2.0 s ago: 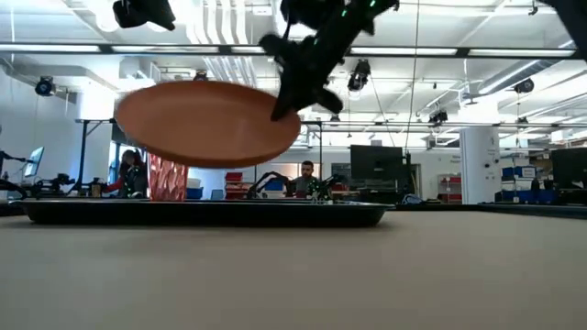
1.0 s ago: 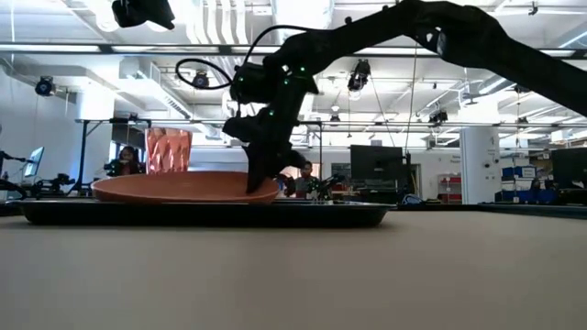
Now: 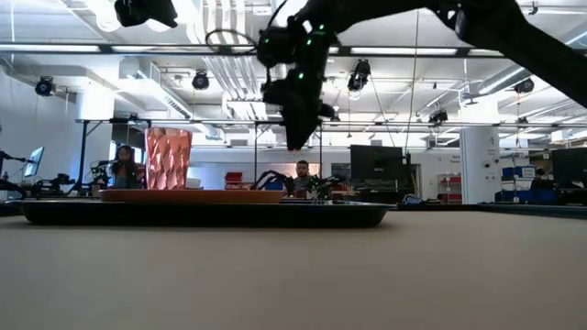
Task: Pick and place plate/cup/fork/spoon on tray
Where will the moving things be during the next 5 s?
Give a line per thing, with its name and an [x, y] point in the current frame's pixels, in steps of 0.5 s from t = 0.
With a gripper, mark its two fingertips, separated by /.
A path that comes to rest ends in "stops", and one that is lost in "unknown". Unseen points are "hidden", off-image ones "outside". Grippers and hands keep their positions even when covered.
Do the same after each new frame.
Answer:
robot's right gripper: [291, 150]/[296, 151] [335, 121]/[336, 121] [331, 143]/[331, 143] [318, 178]/[318, 178] [322, 191]/[322, 191] [318, 197]/[318, 197] [317, 203]/[317, 203] [314, 211]/[314, 211] [321, 211]/[321, 211] [327, 183]/[327, 183] [330, 202]/[330, 202]

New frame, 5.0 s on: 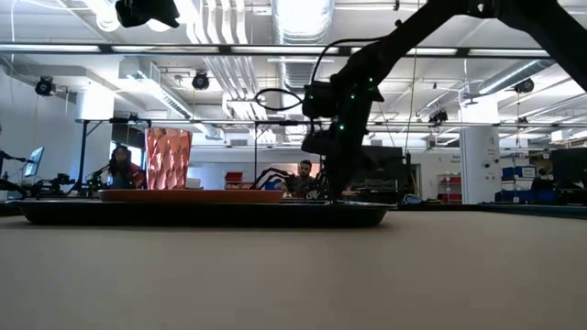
orange plate: [191, 197] [197, 197] [246, 198] [266, 198] [271, 198] [271, 198] [271, 198] [271, 198] [271, 198] [266, 198] [262, 198]
black tray: [203, 214] [213, 214] [272, 214] [296, 215] [303, 215] [303, 215] [303, 215] [303, 215] [302, 216] [297, 216] [291, 216]
pink faceted cup: [168, 169] [173, 169] [217, 169] [235, 170] [240, 170] [240, 170] [240, 170] [240, 170] [238, 169] [227, 168] [217, 166]
metal fork: [314, 203] hidden hidden [375, 204] [375, 204] [375, 204] [375, 204] [375, 204] [374, 204] [370, 204] [365, 204]
robot's left gripper: [176, 24]/[177, 17] [176, 24]/[177, 17] [176, 24]/[177, 17] [185, 37]/[187, 30] [177, 87]/[177, 87] [174, 156]/[174, 156] [168, 189]/[168, 189] [164, 204]/[164, 204] [143, 212]/[143, 212] [129, 214]/[129, 214] [107, 214]/[107, 214]
robot's right gripper: [330, 202]/[330, 202] [352, 224]/[352, 224] [391, 219]/[391, 219] [400, 181]/[400, 181] [383, 77]/[383, 77] [376, 74]/[376, 74] [366, 73]/[366, 73] [361, 66]/[361, 66] stops

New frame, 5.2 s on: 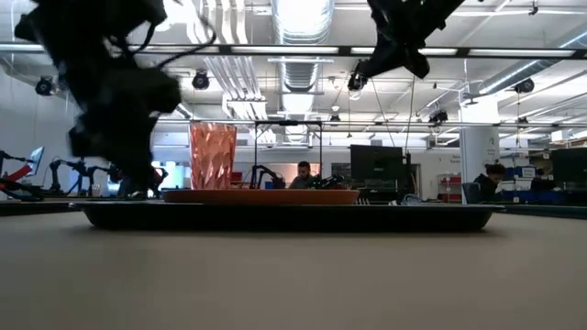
orange plate: [260, 198] [260, 198] [260, 198] [279, 198] [286, 198] [310, 199] [316, 199] [316, 199] [316, 199] [305, 199] [295, 199]
black tray: [288, 216] [288, 216] [288, 216] [313, 217] [326, 218] [353, 218] [360, 218] [360, 218] [360, 218] [347, 219] [338, 220]
pink faceted cup: [213, 166] [213, 166] [213, 166] [227, 167] [238, 167] [248, 167] [249, 167] [249, 167] [249, 167] [240, 165] [231, 164]
metal fork: [363, 204] [363, 204] [363, 204] hidden [390, 204] hidden hidden hidden hidden hidden hidden
metal spoon: [392, 204] [392, 204] [392, 204] hidden [422, 204] [437, 204] [439, 204] [439, 204] [439, 204] [435, 204] [432, 204]
robot's left gripper: [153, 181]/[153, 181] [110, 181]/[110, 181] [89, 173]/[89, 173] [87, 180]/[87, 180] [109, 179]/[109, 179] [146, 206]/[146, 206] [169, 179]/[169, 179] [193, 191]/[193, 191] [183, 211]/[183, 211] [150, 222]/[150, 222] [130, 223]/[130, 223]
robot's right gripper: [362, 76]/[362, 76] [376, 159]/[376, 159] [398, 200]/[398, 200] [428, 218]/[428, 218] [424, 184]/[424, 184] [394, 97]/[394, 97] [394, 105]/[394, 105] [389, 126]/[389, 126] [390, 116]/[390, 116] stops

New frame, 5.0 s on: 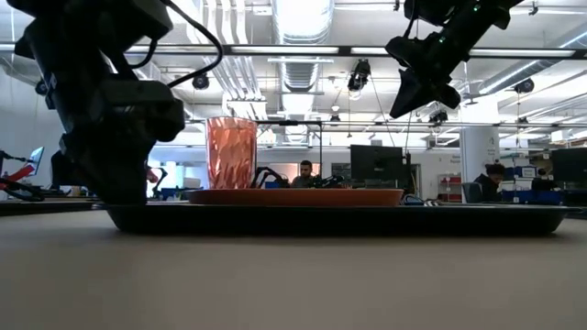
robot's left gripper: [130, 223]/[130, 223] [140, 204]/[140, 204] [125, 171]/[125, 171] [124, 159]/[124, 159] [126, 158]/[126, 158] [128, 157]/[128, 157] [137, 203]/[137, 203] [125, 219]/[125, 219] [122, 219]/[122, 219] [129, 204]/[129, 204] [150, 107]/[150, 107]
robot's right gripper: [390, 116]/[390, 116] [395, 124]/[395, 124] [369, 183]/[369, 183] [344, 198]/[344, 198] [357, 217]/[357, 217] [365, 210]/[365, 210] [363, 208]/[363, 208] [363, 208]/[363, 208] [362, 208]/[362, 208] [351, 189]/[351, 189] [353, 104]/[353, 104]

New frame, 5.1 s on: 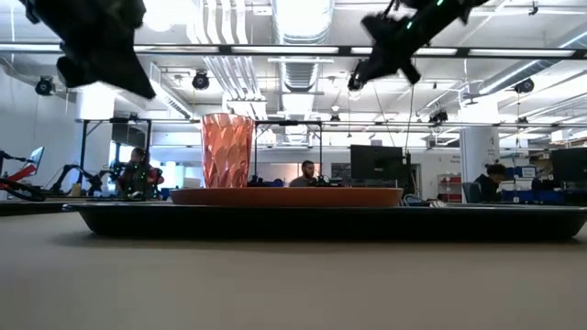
robot's left gripper: [151, 90]/[151, 90] [149, 8]/[149, 8] outside outside outside outside outside stops
robot's right gripper: [358, 87]/[358, 87] [382, 22]/[382, 22] [379, 12]/[379, 12] [372, 24]/[372, 24] outside outside [379, 28]/[379, 28] [335, 99]/[335, 100] [317, 148]/[317, 148] [316, 176]/[316, 177] [322, 204]/[322, 204]

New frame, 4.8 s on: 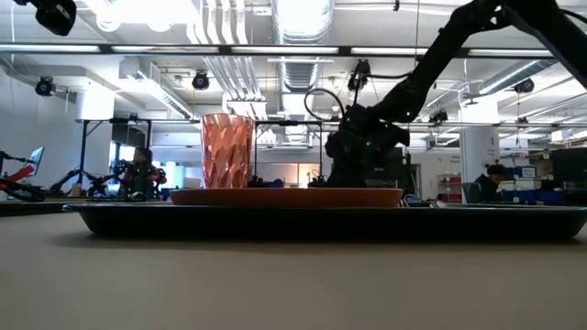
orange plate: [286, 199] [286, 199] [276, 199] stops
robot's left gripper: outside outside outside outside outside [194, 20]/[194, 20] [216, 46]/[216, 46] [242, 110]/[242, 110] [251, 131]/[251, 131] [192, 60]/[192, 60] [152, 83]/[152, 83]
robot's right gripper: [321, 195]/[321, 195] [321, 209]/[321, 209] [313, 206]/[313, 206] [303, 166]/[303, 166] [311, 0]/[311, 0] outside outside outside outside outside outside

